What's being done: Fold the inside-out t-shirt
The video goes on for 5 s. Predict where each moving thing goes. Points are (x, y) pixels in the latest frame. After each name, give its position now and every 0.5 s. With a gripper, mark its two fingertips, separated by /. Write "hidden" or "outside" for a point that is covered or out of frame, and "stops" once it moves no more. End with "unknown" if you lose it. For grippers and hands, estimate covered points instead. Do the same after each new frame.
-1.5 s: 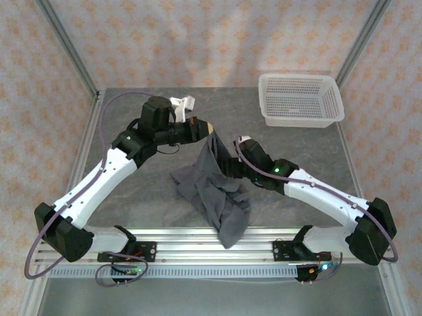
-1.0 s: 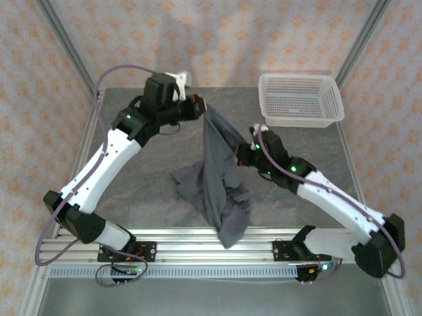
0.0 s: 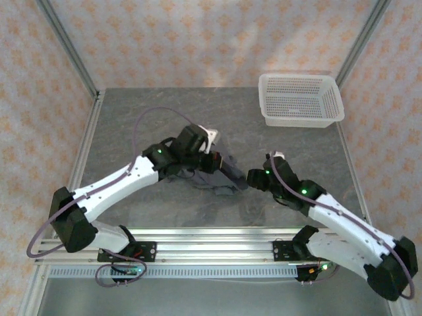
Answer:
dark grey t-shirt: (206, 167) (205, 167) (205, 166) (204, 166) (204, 165) (204, 165) (205, 164) (206, 164) (207, 162) (208, 157) (221, 154)
robot's left gripper: (220, 160)/(220, 160) (208, 152)/(219, 156) (170, 150)/(183, 150) (168, 152)/(180, 152) (169, 154)/(181, 153) (170, 155)/(182, 154) (170, 156)/(182, 156) (171, 157)/(182, 156) (201, 175)/(212, 180) (215, 188)/(227, 192) (162, 118)/(162, 118)
robot's right gripper: (251, 174)/(265, 176) (245, 164)/(260, 164) (210, 183)/(225, 177) (227, 196)/(235, 192) (225, 190)/(233, 188) (217, 190)/(227, 188) (225, 192)/(228, 191) (224, 180)/(224, 180) (236, 136)/(236, 136) (243, 115)/(243, 115) (325, 77)/(325, 77)

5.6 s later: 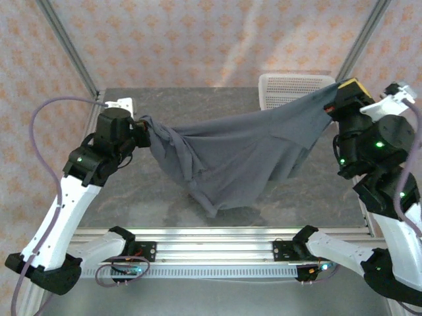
dark grey t-shirt: (236, 151) (231, 160) (234, 163) (235, 163) (237, 159) (249, 153) (237, 159) (223, 176) stops
robot's left gripper: (142, 124)/(142, 124) (149, 140)/(157, 136) (187, 149)/(196, 149) (205, 142)/(219, 147) (184, 137)/(184, 137) (156, 108)/(156, 108) (150, 104)/(150, 104) (164, 137)/(165, 136) (152, 128)/(158, 126) (168, 165)/(175, 166) (169, 164)/(173, 164)
robot's right gripper: (350, 80)/(350, 80) (317, 114)/(317, 114) (298, 116)/(298, 116) (291, 118)/(291, 118) (313, 118)/(313, 118) (349, 99)/(349, 99) (353, 93)/(353, 93) (297, 123)/(297, 123) stops

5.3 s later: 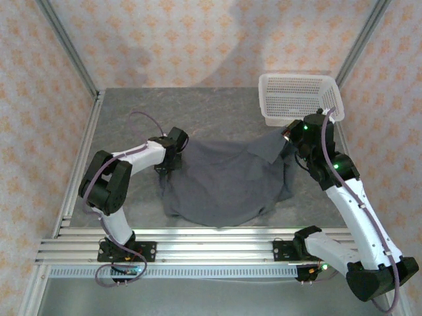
dark grey t-shirt: (226, 177) (228, 141) (221, 95) (232, 112) (239, 127) (225, 140) (194, 158) stops
robot's left gripper: (168, 165)/(168, 165) (132, 79)/(132, 79) (47, 57)/(47, 57) (54, 58)/(54, 58) (33, 73)/(33, 73) (100, 58)/(100, 58) (116, 91)/(132, 79) (144, 119)/(149, 115) (144, 163)/(144, 163) (145, 167)/(148, 164) (151, 165)/(151, 165)
robot's right gripper: (294, 124)/(294, 124) (324, 65)/(324, 65) (386, 32)/(386, 32) outside outside outside (241, 43)/(258, 57) (238, 104)/(245, 107) (248, 160)/(248, 160) (265, 142)/(265, 142) (245, 167)/(245, 167)

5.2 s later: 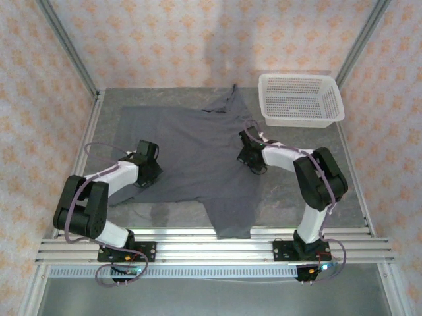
dark grey t-shirt: (193, 158) (202, 152) (203, 151) (204, 152) stops
robot's left gripper: (151, 174)/(151, 174) (156, 164)/(156, 164) (139, 155)/(149, 150) (134, 169)/(146, 162) (133, 185)/(144, 178) (141, 194)/(150, 188) (151, 187)/(151, 187) (141, 172)/(148, 167) (135, 190)/(139, 185) (144, 193)/(149, 189) (143, 192)/(148, 189)
robot's right gripper: (249, 160)/(249, 160) (257, 151)/(258, 151) (270, 183)/(277, 188) (264, 183)/(264, 183) (285, 165)/(285, 165) (288, 165)/(288, 165) (287, 163)/(287, 163) (284, 161)/(284, 161) (281, 160)/(281, 160) stops

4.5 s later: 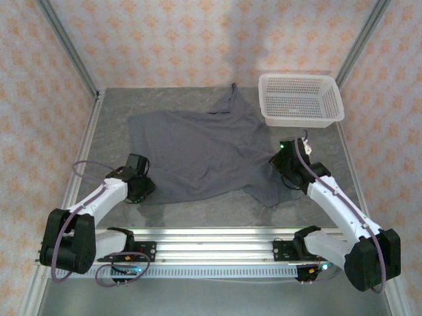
robot's left gripper: (144, 193)/(149, 189) (143, 193)/(148, 189) (143, 191)/(146, 188) (143, 192)/(146, 190) (144, 189)/(144, 189) (138, 183)/(138, 183) (141, 199)/(141, 199) (136, 212)/(144, 204) (139, 208)/(146, 199) (141, 205)/(146, 198) (142, 203)/(143, 201)

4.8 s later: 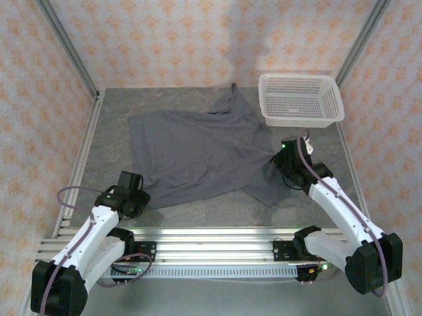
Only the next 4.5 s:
dark grey t-shirt: (206, 155) (211, 141) (204, 129) (204, 125) (187, 84) (193, 84) (202, 122) (201, 135) stops
robot's left gripper: (141, 205)/(145, 200) (137, 187)/(137, 187) (81, 119)/(81, 119) (37, 63)/(37, 63) (51, 24)/(51, 24) (85, 69)/(85, 69) (133, 154)/(133, 154) (120, 172)/(126, 162) (132, 171)/(143, 162) (134, 171)/(146, 163)
robot's right gripper: (281, 159)/(281, 159) (284, 152)/(284, 152) (315, 95)/(315, 95) (337, 43)/(337, 43) outside (270, 28)/(270, 28) (252, 127)/(252, 127) (271, 147)/(282, 156) (272, 179)/(276, 181) (254, 181)/(254, 181)

